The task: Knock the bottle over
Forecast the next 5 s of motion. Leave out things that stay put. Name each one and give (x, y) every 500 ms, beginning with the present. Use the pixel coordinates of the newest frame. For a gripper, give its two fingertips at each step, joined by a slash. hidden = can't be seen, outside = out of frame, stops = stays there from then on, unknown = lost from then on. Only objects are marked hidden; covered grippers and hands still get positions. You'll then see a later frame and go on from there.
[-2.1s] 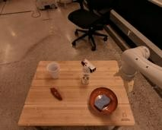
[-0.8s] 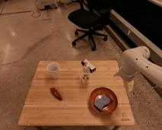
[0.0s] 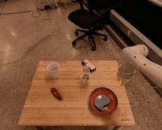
robot's right gripper: (121, 86)/(115, 78) (120, 85)/(113, 78) (119, 85)/(112, 77) (119, 84)/(113, 77) (118, 84)/(112, 77) (120, 84)/(113, 76) (121, 83)/(114, 76) (120, 83)/(113, 76) (117, 81)/(111, 74) stops

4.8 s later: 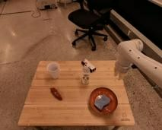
robot's right gripper: (119, 81)/(112, 74) (119, 80)/(112, 74) (118, 79)/(111, 73) (118, 79)/(111, 72) (116, 78)/(110, 72) (115, 77)/(109, 70) (113, 77)/(107, 71) (112, 77)/(106, 71) (111, 76)/(104, 70) (109, 77)/(102, 71) (108, 77)/(101, 72)

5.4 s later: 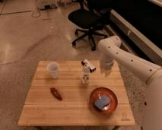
robot's right gripper: (106, 77)/(100, 72) (102, 77)/(95, 72) (100, 77)/(93, 72) (99, 77)/(92, 72) (98, 77)/(91, 72) (98, 77)/(91, 72) (96, 77)/(89, 72) (96, 77)/(89, 72) (93, 78)/(87, 74) (93, 77)/(87, 73) (94, 76)/(87, 71)

